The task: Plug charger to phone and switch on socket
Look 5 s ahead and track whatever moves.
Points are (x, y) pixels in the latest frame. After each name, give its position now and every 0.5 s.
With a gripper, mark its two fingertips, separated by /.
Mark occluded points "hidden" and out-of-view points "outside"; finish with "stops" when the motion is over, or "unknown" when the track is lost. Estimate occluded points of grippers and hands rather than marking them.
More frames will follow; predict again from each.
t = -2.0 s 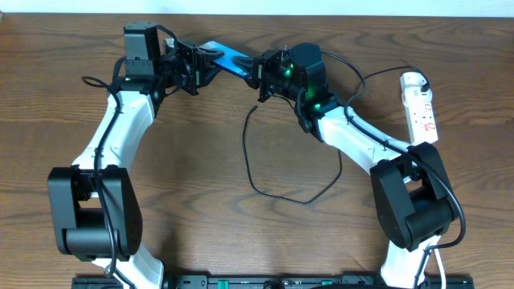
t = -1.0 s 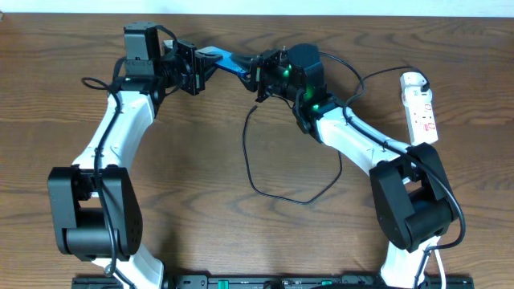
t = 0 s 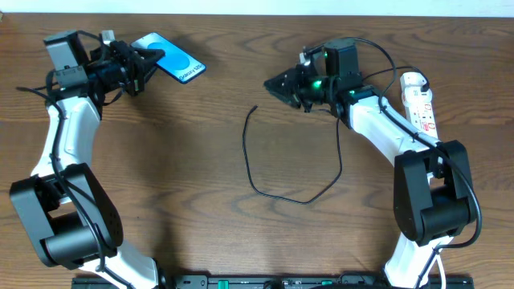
blue Galaxy smartphone: (169, 58) (169, 59) (169, 59) (169, 59) (169, 59) (169, 59) (172, 59) (177, 63) (180, 58) (182, 51) (184, 43)
black charger cable: (318, 142) (318, 142) (318, 142) (319, 143) (319, 144) (320, 144) (321, 143) (321, 145) (317, 142) (312, 139) (307, 135)
robot's left gripper: (163, 54)/(163, 53) (162, 54)/(162, 53) (163, 54)/(163, 53) (163, 54)/(163, 53) (163, 54)/(162, 53) (163, 54)/(163, 53) (165, 54)/(165, 53) (172, 58)/(172, 57) (178, 59)/(178, 58) (185, 53)/(185, 53) (180, 38)/(180, 38)
robot's right gripper: (265, 86)/(269, 92) (251, 100)/(258, 105) (242, 102)/(250, 107) (249, 106)/(255, 109) (246, 113)/(253, 116) (248, 116)/(248, 116) (242, 115)/(242, 115) (245, 120)/(245, 120) (227, 123)/(227, 123) (223, 119)/(223, 119) (218, 107)/(218, 107)

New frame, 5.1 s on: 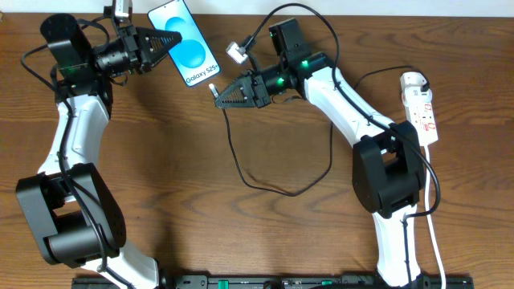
blue Galaxy smartphone: (184, 42) (184, 42) (179, 42) (177, 43) (180, 43) (184, 42) (185, 42) (185, 40) (183, 41) (185, 48) (192, 57)
robot's left gripper: (179, 37)/(179, 36) (179, 36)/(179, 36) (178, 36)/(178, 36) (172, 37)/(172, 37) (177, 37)/(176, 37) (180, 36)/(180, 36) (181, 36)/(181, 36) (182, 38)/(182, 37) (179, 38)/(179, 38) (178, 41)/(178, 40) (185, 58)/(185, 58)
robot's right gripper: (216, 104)/(216, 104) (207, 101)/(207, 101) (208, 102)/(208, 102) (209, 100)/(209, 100) (209, 101)/(209, 101) (209, 101)/(209, 101) (209, 100)/(209, 100) (216, 94)/(216, 94) (216, 94)/(216, 94) (218, 98)/(218, 98) (239, 80)/(239, 80)

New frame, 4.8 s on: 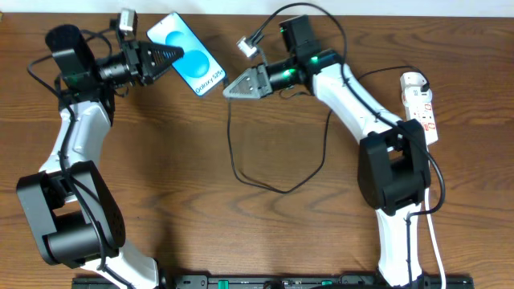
blue Galaxy smartphone: (186, 54) (202, 63) (203, 67) (204, 66) (203, 64) (202, 64) (202, 66) (200, 66) (192, 65) (184, 63) (184, 63)
black charger cable: (306, 131) (306, 126) (303, 121) (301, 119) (300, 118) (298, 118) (297, 119) (298, 121) (305, 133) (311, 144) (307, 140)
robot's left gripper: (182, 53)/(182, 53) (197, 60)/(197, 60) (199, 65)/(199, 64) (200, 64)/(200, 63) (199, 61)/(199, 61) (198, 61)/(198, 61) (199, 61)/(199, 61) (198, 61)/(198, 61) (184, 59)/(183, 59) stops
robot's right gripper: (227, 92)/(227, 92) (233, 76)/(233, 76) (227, 68)/(227, 68) (226, 60)/(226, 60) (223, 60)/(223, 60) (218, 62)/(218, 62) (213, 64)/(213, 64) (220, 69)/(220, 69) (234, 101)/(234, 101) (226, 129)/(226, 129) (221, 125)/(221, 125)

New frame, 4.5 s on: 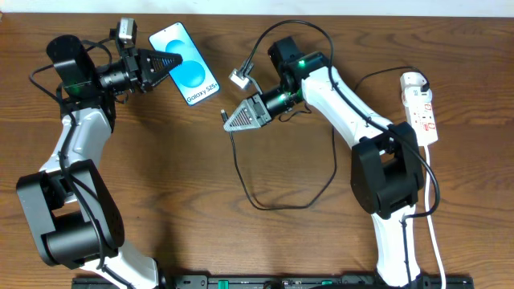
robot's right gripper: (226, 129)/(226, 129) (221, 125)/(221, 125) (216, 117)/(216, 117) (241, 120)/(241, 120) (246, 131)/(250, 130) (251, 130)/(262, 129) (246, 135)/(253, 135) (245, 134)/(249, 135) (245, 136)/(245, 136) (235, 123)/(235, 123) (222, 115)/(222, 115)

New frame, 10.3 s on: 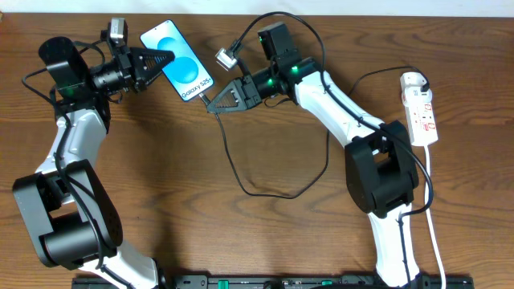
blue Galaxy smartphone: (177, 60) (176, 59) (174, 57) (177, 60) (177, 60) (195, 73) (219, 91) (218, 106) (214, 119) (214, 122) (214, 123)
black charger cable: (303, 136) (302, 135) (301, 133) (301, 135) (301, 135) (307, 141) (317, 150) (320, 153) (320, 156) stops
robot's left gripper: (173, 55)/(172, 55) (173, 55)/(172, 54) (170, 53)/(170, 53) (172, 55)/(172, 54) (173, 56)/(173, 55) (195, 70)/(195, 69) (218, 90)/(218, 90) (212, 103)/(213, 102) (207, 115)/(208, 114) (200, 124)/(211, 110) (182, 138)/(199, 121)
robot's right gripper: (209, 110)/(209, 110) (210, 107)/(210, 107) (205, 103)/(205, 103) (204, 102)/(204, 103) (211, 97)/(212, 98) (259, 75)/(267, 81) (266, 89)/(280, 93) (273, 90)/(289, 93) stops

